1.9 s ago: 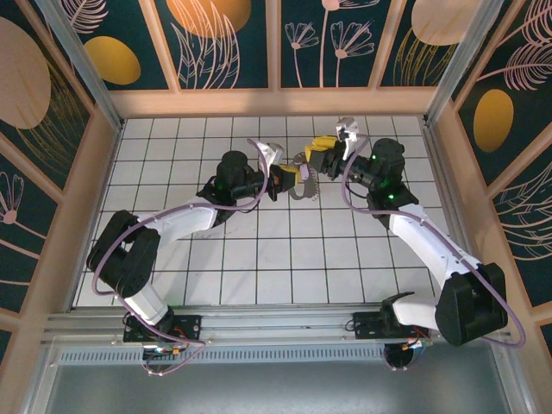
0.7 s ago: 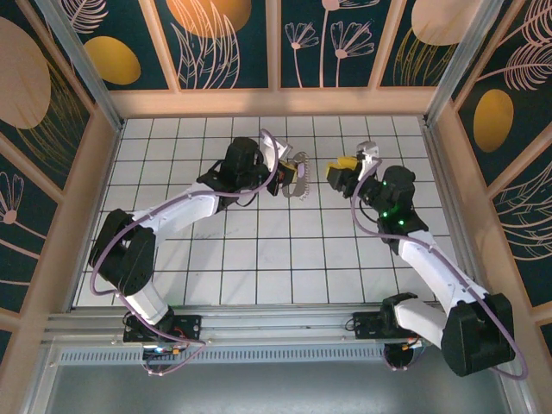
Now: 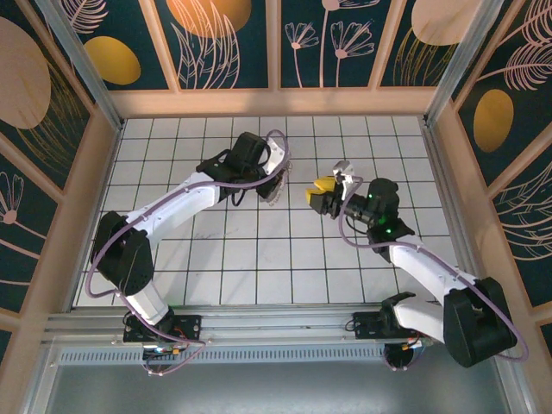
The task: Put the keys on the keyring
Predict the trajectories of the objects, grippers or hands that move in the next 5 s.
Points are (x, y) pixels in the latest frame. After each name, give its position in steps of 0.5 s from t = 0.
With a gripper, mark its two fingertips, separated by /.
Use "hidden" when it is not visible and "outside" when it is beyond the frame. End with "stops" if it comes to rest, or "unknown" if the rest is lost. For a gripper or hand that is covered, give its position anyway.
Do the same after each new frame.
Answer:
metal keyring holder with small rings: (276, 183) (280, 194) (281, 195) (283, 196) (284, 197) (289, 199) stops
key with purple tag: (286, 173) (292, 189) (294, 188) (296, 187) (297, 187) (299, 193) (300, 193) (300, 194) (301, 192) stops
robot's left gripper: (277, 177)/(277, 178) (285, 189)/(285, 189) (287, 191)/(287, 191) (288, 190)/(288, 190) (289, 192)/(289, 192) stops
robot's right gripper: (307, 190)/(315, 182) (294, 187)/(301, 178) (290, 183)/(295, 175) (296, 175)/(299, 171) (296, 178)/(301, 171) (301, 188)/(305, 182) (305, 190)/(309, 184) (304, 193)/(308, 187) (296, 192)/(299, 187) (302, 181)/(302, 181) (309, 180)/(311, 177)

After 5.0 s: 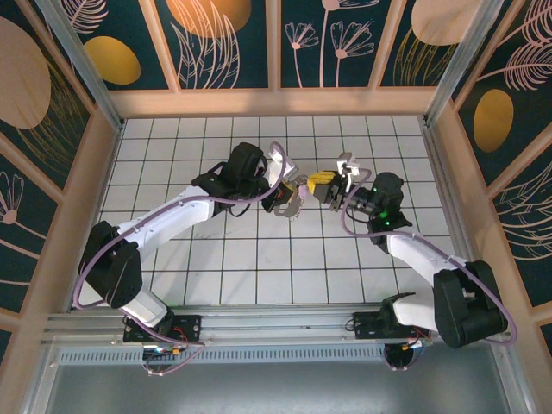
metal keyring holder with small rings: (292, 197) (291, 198) (287, 196) (286, 195) (286, 194) (288, 194) (290, 196) (293, 198) (296, 198) (308, 194) (304, 201)
robot's right gripper: (309, 180)/(311, 177) (303, 188)/(309, 181) (294, 192)/(299, 184) (292, 180)/(292, 180) (291, 180)/(291, 180) (302, 173)/(302, 173) (305, 176)/(305, 176) (309, 183)/(309, 183) (309, 183)/(309, 183) (313, 179)/(313, 179) (315, 179)/(315, 179)

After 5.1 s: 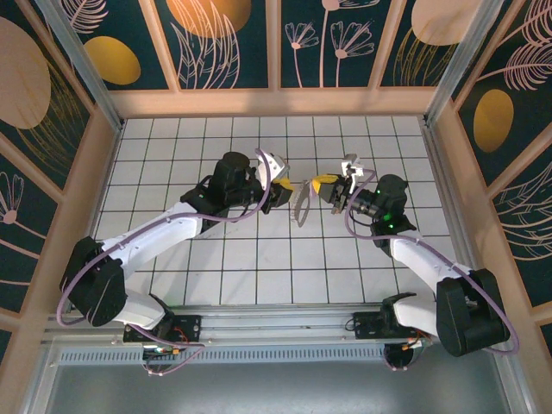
robot's left gripper: (289, 183)/(294, 189) (294, 181)/(298, 187) (298, 184)/(302, 190) (300, 187)/(303, 193) (302, 189)/(302, 189) (303, 188)/(303, 188) (302, 186)/(302, 186) (303, 186)/(303, 186) (306, 183)/(308, 188) (307, 182)/(308, 184) (308, 182)/(309, 182)

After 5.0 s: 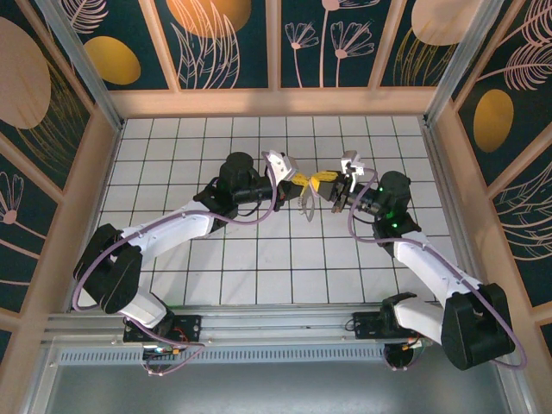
metal keyring holder with small rings: (307, 202) (309, 200) (310, 203) (311, 205) (310, 207) (311, 201) (309, 187) (305, 184) (306, 189) (305, 195) (306, 194)
key with purple tag: (314, 188) (316, 187) (316, 189) (317, 192) (317, 193) (317, 188) (317, 176) (316, 172) (314, 177) stops
robot's left gripper: (308, 182)/(309, 182) (307, 183)/(307, 183) (308, 186)/(308, 186) (310, 189)/(310, 189) (311, 188)/(311, 189) (308, 182)/(310, 186) (298, 162)/(303, 172) (298, 146)/(302, 156) (300, 159)/(303, 169) (303, 165)/(305, 174) (311, 168)/(312, 173)
robot's right gripper: (313, 177)/(313, 177) (317, 176)/(317, 176) (324, 177)/(331, 169) (317, 187)/(320, 179) (314, 184)/(314, 184) (315, 180)/(315, 180) (319, 163)/(319, 163) (317, 162)/(317, 162) (314, 167)/(314, 167) (312, 171)/(312, 171) (313, 172)/(313, 172)

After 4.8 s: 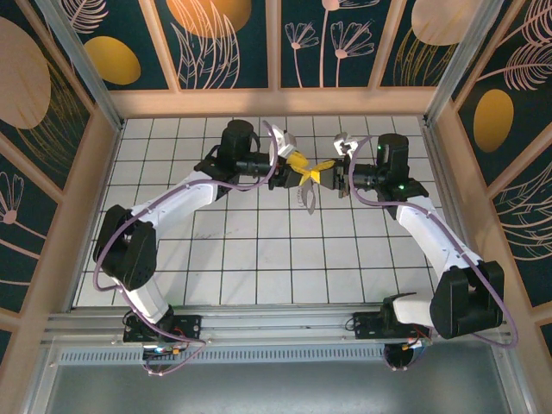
metal keyring holder with small rings: (306, 194) (307, 194) (313, 192) (315, 190) (315, 189) (314, 188) (314, 186) (314, 193) (314, 197) (314, 190) (321, 186)
key with purple tag: (313, 179) (313, 179) (317, 180) (317, 180) (317, 180) (318, 179) (318, 179) (322, 179) (324, 179) (323, 173) (329, 173)
robot's left gripper: (308, 164)/(310, 174) (312, 171)/(312, 171) (316, 169)/(316, 169) stops
robot's right gripper: (312, 172)/(312, 172) (314, 171)/(314, 171) (323, 160)/(327, 155) (338, 179)/(347, 174) (325, 191)/(335, 186) (319, 186)/(329, 180) (317, 178)/(323, 175) (321, 176)/(321, 176) (324, 177)/(324, 177) (322, 171)/(322, 171) (328, 172)/(328, 172)

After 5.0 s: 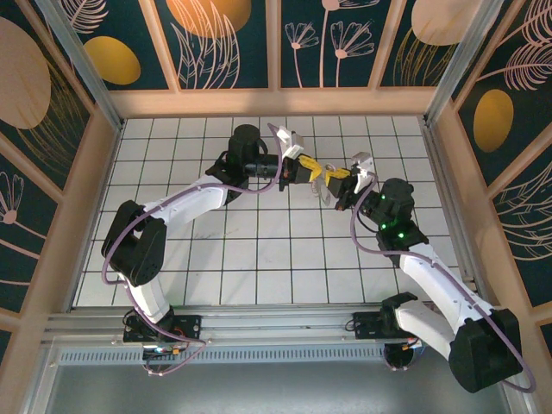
metal keyring holder with small rings: (321, 186) (317, 191) (311, 188) (316, 173) (311, 166) (292, 170) (290, 183) (292, 191) stops
key with purple tag: (329, 173) (326, 172) (323, 168) (327, 155) (316, 151) (303, 161) (311, 187) (314, 211) (314, 215) stops
robot's left gripper: (320, 169)/(320, 169) (319, 169)/(319, 169) (319, 165)/(319, 166) (312, 158)/(315, 166) (269, 132)/(278, 140) (256, 130)/(267, 135) (259, 130)/(270, 136) (262, 131)/(273, 137) (256, 123)/(277, 135) (194, 147)/(227, 152) (144, 196)/(177, 189)
robot's right gripper: (328, 172)/(328, 172) (324, 170)/(324, 170) (321, 169)/(321, 169) (329, 148)/(329, 148) (318, 150)/(318, 150) (294, 150)/(294, 150) (314, 190)/(314, 190) (314, 210)/(317, 209) (323, 191)/(349, 193) (370, 164)/(398, 176) (385, 177)/(413, 190)

